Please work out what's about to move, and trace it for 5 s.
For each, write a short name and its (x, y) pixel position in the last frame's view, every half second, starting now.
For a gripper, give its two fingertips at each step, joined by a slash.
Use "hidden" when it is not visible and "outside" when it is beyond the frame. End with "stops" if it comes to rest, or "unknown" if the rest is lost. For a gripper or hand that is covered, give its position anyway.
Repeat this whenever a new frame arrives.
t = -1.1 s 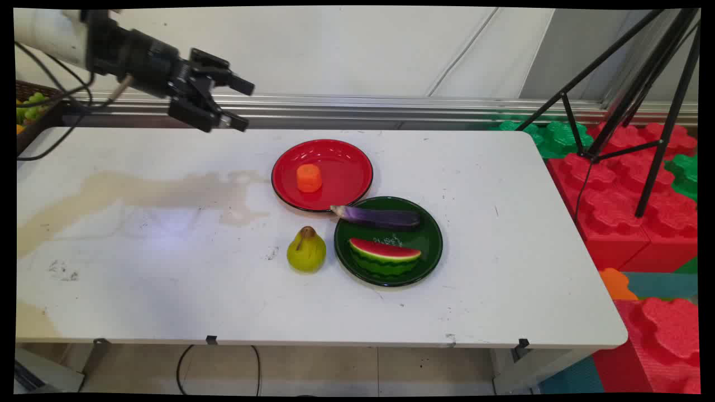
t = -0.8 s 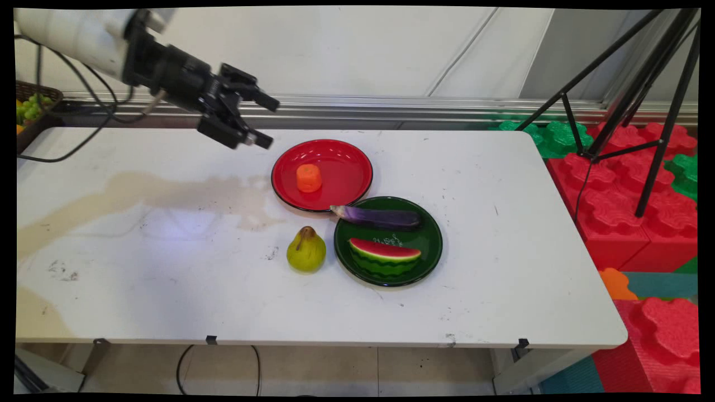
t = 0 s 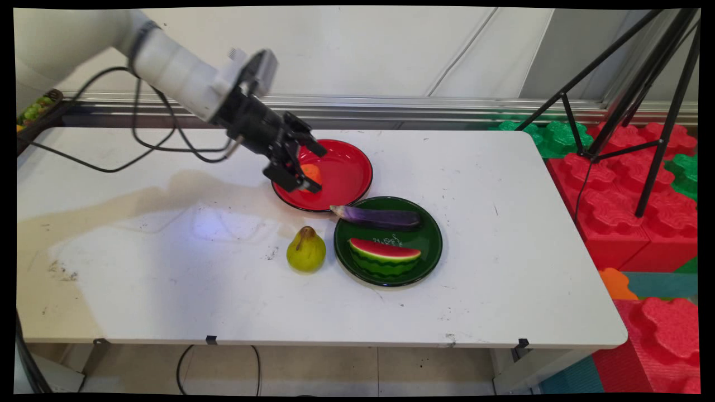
purple eggplant: (378, 218) (378, 218) (378, 218) (379, 219) (381, 221) (381, 221) (379, 214) (372, 202) (350, 189) (311, 183) (261, 193)
black robot gripper: (324, 153)/(318, 189) (346, 175)/(339, 210) (360, 191)/(351, 224) (364, 201)/(356, 224) (368, 211)/(362, 224) (368, 211)/(362, 224) (367, 204)/(361, 218) (360, 193)/(354, 208) (336, 181)/(331, 197) (294, 174)/(289, 191) (243, 182)/(236, 199)

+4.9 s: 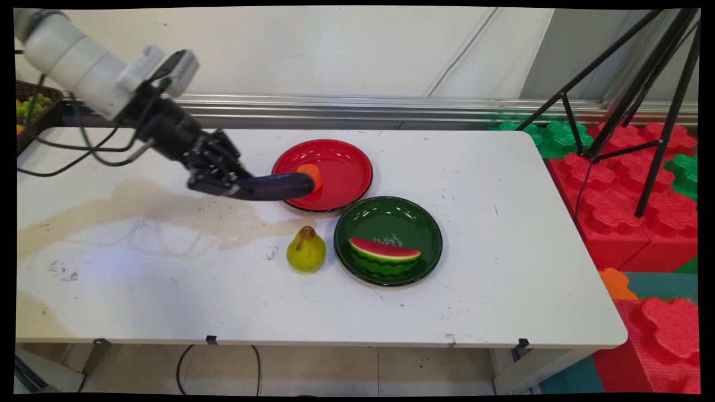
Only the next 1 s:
purple eggplant: (269, 188) (237, 207) (224, 218)
black robot gripper: (251, 178)/(245, 194) (220, 196)/(211, 213) (210, 208)/(201, 224)

